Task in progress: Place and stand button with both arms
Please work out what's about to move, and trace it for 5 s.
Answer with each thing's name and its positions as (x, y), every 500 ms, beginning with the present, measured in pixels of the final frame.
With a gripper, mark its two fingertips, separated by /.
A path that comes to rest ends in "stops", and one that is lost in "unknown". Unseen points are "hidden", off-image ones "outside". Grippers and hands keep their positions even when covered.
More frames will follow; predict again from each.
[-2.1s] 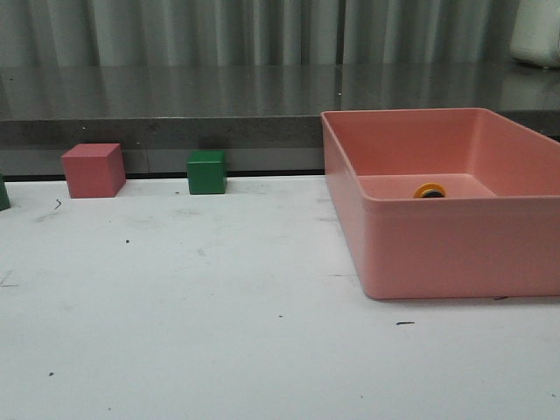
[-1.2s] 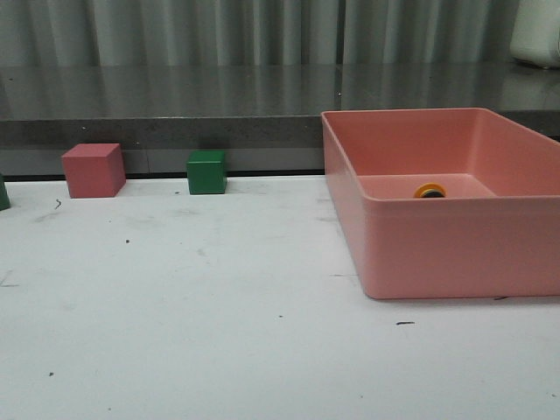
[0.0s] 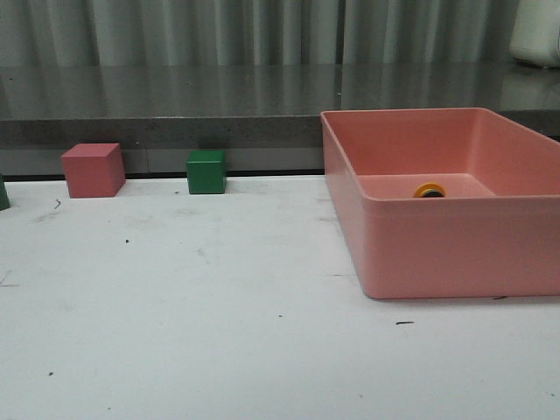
yellow push button: (437, 206) (437, 206) (437, 206) (437, 206) (438, 206) (439, 206) (442, 192) (399, 123) (231, 110) (104, 204) (133, 252)
robot's right gripper: outside outside outside (481, 50)/(551, 57) (411, 167)/(472, 171) (404, 207)/(460, 210) (416, 211)/(448, 213) (410, 98)/(444, 102) (184, 66)/(226, 79) (88, 221)/(131, 224) (111, 253)/(151, 256)

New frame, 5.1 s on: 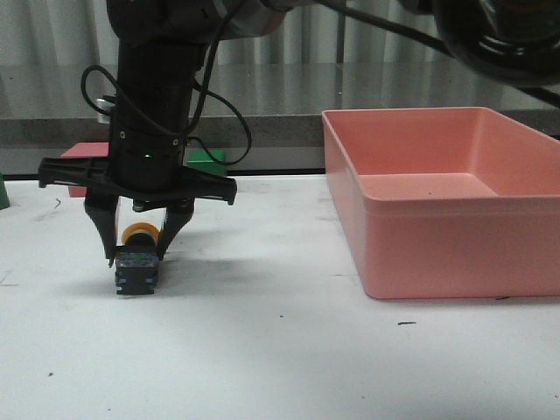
robot's left gripper: outside outside outside outside outside outside outside (17, 181)/(100, 158) (100, 257)/(176, 244) (107, 276)/(177, 267) (122, 269)/(157, 266)
robot's right gripper: (111, 253)/(151, 256) (79, 139)/(138, 149) (116, 30)/(116, 30) outside outside outside stops

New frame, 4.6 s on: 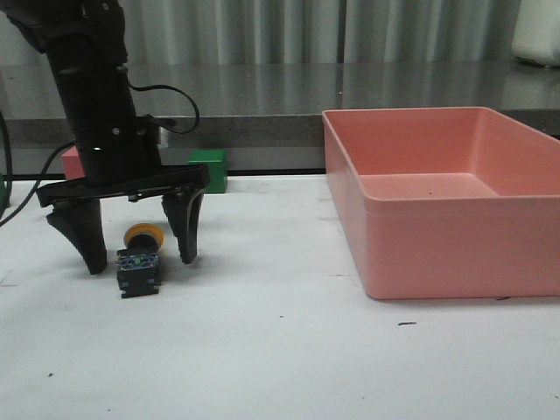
yellow push button: (140, 261) (135, 254) (125, 243) (97, 215) (68, 186) (59, 207) (54, 238) (51, 255) stops
robot's left gripper: (109, 276)/(178, 268) (124, 269)/(155, 266) (138, 236)/(166, 234) (111, 178)/(138, 179) (77, 170)/(104, 172) (53, 251)/(81, 254) (47, 239)/(88, 243) (30, 130)/(82, 131) outside/(29, 36) outside outside

